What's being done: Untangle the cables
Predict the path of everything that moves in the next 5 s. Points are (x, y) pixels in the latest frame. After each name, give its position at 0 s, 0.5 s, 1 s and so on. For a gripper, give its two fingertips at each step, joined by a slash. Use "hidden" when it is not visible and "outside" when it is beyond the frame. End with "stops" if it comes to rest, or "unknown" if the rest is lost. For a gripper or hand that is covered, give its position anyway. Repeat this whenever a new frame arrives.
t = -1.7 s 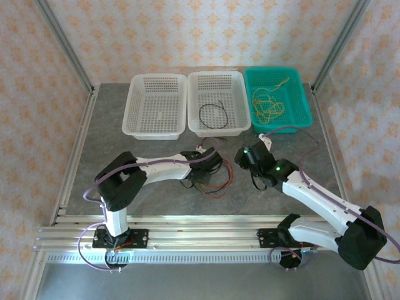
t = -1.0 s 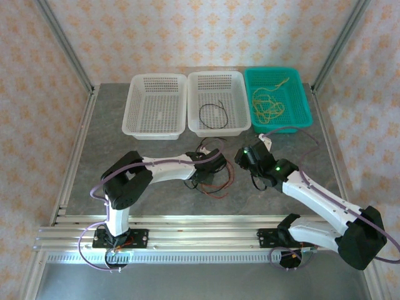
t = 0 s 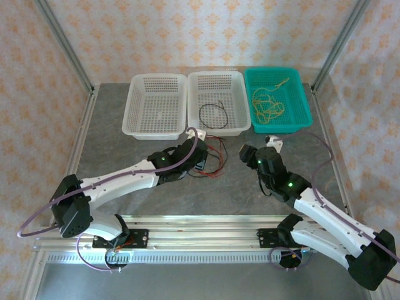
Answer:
red cable: (211, 154) (210, 141) (209, 132) (211, 141) (211, 139) (208, 127) (185, 106) (160, 93) (160, 98) (161, 103) (161, 107)
left gripper: (198, 168)/(201, 169) (192, 147)/(194, 148) (188, 130)/(190, 131) (194, 133)/(196, 135) (193, 132)/(195, 134) (185, 127)/(191, 130) (149, 116)/(159, 114) (133, 113)/(142, 110) (140, 119)/(150, 117) (148, 125)/(158, 123) (159, 133)/(168, 132)
right gripper: (240, 152)/(246, 144) (234, 147)/(239, 140) (228, 141)/(233, 135) (221, 133)/(227, 128) (224, 131)/(227, 128) (220, 121)/(222, 119) (197, 101)/(199, 99) (170, 88)/(171, 86) (170, 92)/(171, 88) (169, 95)/(172, 90) (175, 105)/(178, 98)

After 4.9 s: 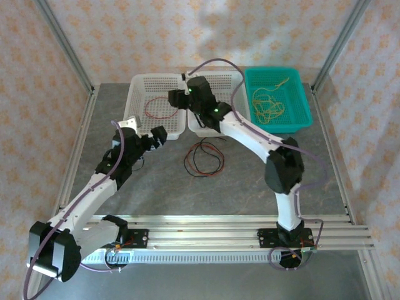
red cable: (206, 159) (206, 159) (206, 159) (206, 159) (208, 161) (213, 166) (217, 166) (217, 171) stops
black cable: (202, 161) (202, 161) (202, 161) (202, 161) (205, 162) (212, 165) (216, 162) (217, 162) (217, 166) (219, 169) (221, 154)
black cable: (208, 156) (208, 156) (208, 156) (208, 156) (209, 157) (212, 158) (216, 159) (219, 160) stops
left gripper: (154, 129)/(164, 128) (178, 147)/(186, 146) (193, 160)/(202, 160) (195, 158)/(203, 159) (196, 159)/(203, 159) (194, 162)/(202, 162) (188, 153)/(196, 153) (179, 134)/(189, 134) (187, 137)/(196, 139) (199, 146)/(205, 151) (197, 139)/(204, 143)
right gripper: (169, 98)/(172, 91) (200, 131)/(203, 124) (221, 155)/(224, 148) (219, 160)/(222, 154) (221, 164)/(223, 160) (228, 167)/(230, 165) (232, 160)/(233, 158) (230, 152)/(231, 150) (227, 154)/(228, 152) (225, 156)/(227, 154) (230, 144)/(231, 142)

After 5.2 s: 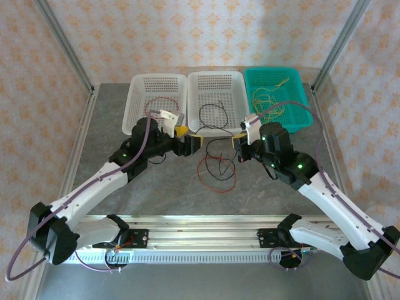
black cable: (221, 147) (230, 123) (229, 94) (220, 77) (214, 81) (216, 93) (218, 105) (219, 112) stops
left gripper: (195, 135)/(203, 137) (178, 126)/(187, 126) (173, 113)/(182, 112) (180, 99)/(190, 97) (190, 98)/(199, 97) (195, 110)/(204, 109) (200, 121)/(208, 121) (201, 134)/(209, 135) (196, 150)/(205, 150) (207, 171)/(216, 172) (205, 170)/(214, 171)
right gripper: (233, 138)/(234, 136) (244, 119)/(246, 118) (242, 92)/(244, 91) (231, 73)/(233, 71) (223, 70)/(225, 68) (223, 81)/(226, 77) (224, 92)/(227, 86) (225, 111)/(229, 103) (229, 141)/(232, 133) (236, 166)/(238, 157) (232, 172)/(235, 165)

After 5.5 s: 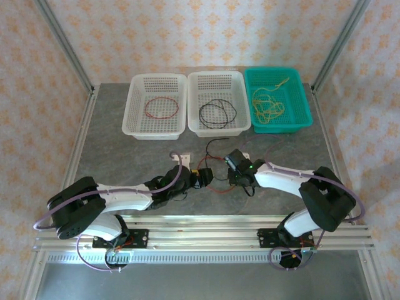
red cable: (216, 174) (217, 171) (219, 160) (222, 151) (222, 150) (222, 149) (218, 150) (211, 144) (202, 127) (199, 118) (196, 115)
black cable: (219, 161) (219, 161) (219, 161) (219, 161) (219, 161) (219, 161) (219, 161) (217, 163) (213, 170) (204, 176) (202, 175)
left gripper: (203, 170)/(212, 170) (197, 165)/(206, 165) (199, 158)/(207, 159) (213, 158)/(221, 161) (223, 166)/(228, 170) (223, 167)/(226, 170) (222, 159)/(224, 161) (216, 143)/(218, 145) (206, 122)/(207, 124) (202, 105)/(203, 107) (200, 101)/(201, 103)
right gripper: (229, 179)/(233, 173) (230, 175)/(232, 173) (231, 165)/(233, 163) (235, 155)/(237, 153) (235, 153)/(236, 151) (234, 154)/(237, 148) (240, 148)/(244, 138) (240, 146)/(244, 137) (229, 160)/(231, 152) (219, 168)/(221, 161) (213, 165)/(215, 157)

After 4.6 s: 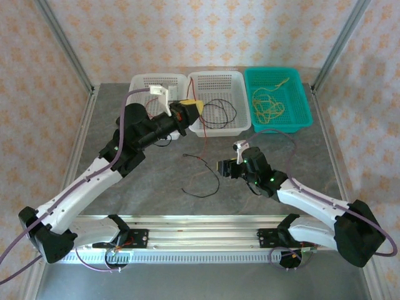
red cable: (198, 116) (196, 114) (193, 112) (183, 103) (169, 90) (159, 83) (162, 98) (162, 106) stops
left gripper: (201, 102)/(202, 104) (199, 100)/(200, 103) (197, 99)/(198, 101) (187, 92)/(189, 93) (173, 81)/(174, 81) (162, 74)/(164, 74) (169, 86)/(171, 86) (171, 99)/(175, 98) (174, 112)/(180, 110) (178, 131)/(185, 131) (182, 151)/(190, 151)
right gripper: (217, 169)/(219, 162) (212, 164)/(214, 156) (208, 158)/(210, 151) (203, 145)/(205, 138) (197, 127)/(201, 120) (193, 112)/(197, 105) (193, 113)/(197, 106) (196, 119)/(200, 111) (201, 132)/(204, 125) (206, 150)/(208, 142) (212, 168)/(212, 160)

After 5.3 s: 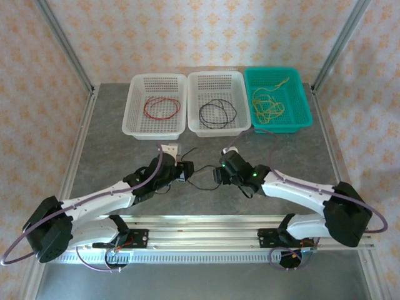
black cable: (200, 171) (200, 171) (200, 171) (200, 171) (197, 173) (205, 170) (213, 160) (221, 147) (227, 127) (229, 108) (225, 105)
left gripper: (185, 163)/(193, 164) (181, 169)/(189, 169) (178, 168)/(187, 169) (178, 167)/(186, 168) (179, 167)/(187, 168) (182, 162)/(190, 163) (185, 151)/(193, 151) (188, 138)/(196, 139) (187, 123)/(195, 123) (183, 108)/(192, 107) (187, 103)/(196, 102)
right gripper: (215, 179)/(214, 171) (214, 184)/(212, 176) (214, 184)/(211, 177) (212, 184)/(211, 180) (211, 184)/(210, 182) (220, 181)/(219, 178) (228, 172)/(227, 169) (234, 162)/(235, 159) (238, 140)/(239, 138) (234, 114)/(236, 112) (225, 102)/(227, 100)

